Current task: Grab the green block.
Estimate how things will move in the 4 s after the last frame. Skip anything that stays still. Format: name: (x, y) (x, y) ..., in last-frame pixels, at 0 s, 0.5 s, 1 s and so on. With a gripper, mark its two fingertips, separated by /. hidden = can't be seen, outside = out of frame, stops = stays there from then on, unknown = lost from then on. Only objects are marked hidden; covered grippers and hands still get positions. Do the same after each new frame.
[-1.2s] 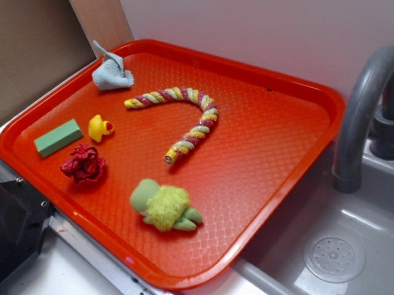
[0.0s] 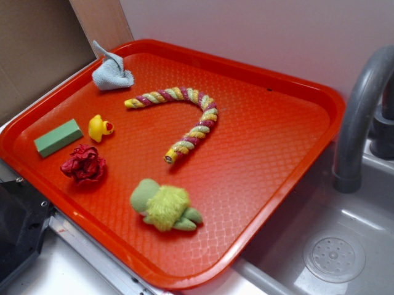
green block: (58, 138) (58, 138) (58, 138) (58, 138) (59, 139) (60, 140) (62, 141) (57, 116) (52, 64)
robot's right gripper: outside (18, 54)/(19, 70) (23, 75)/(32, 94) (35, 105)/(43, 129) (35, 119)/(48, 145) (41, 131)/(51, 158) (44, 138)/(52, 159) (40, 128)/(49, 146) (24, 59)/(44, 68)

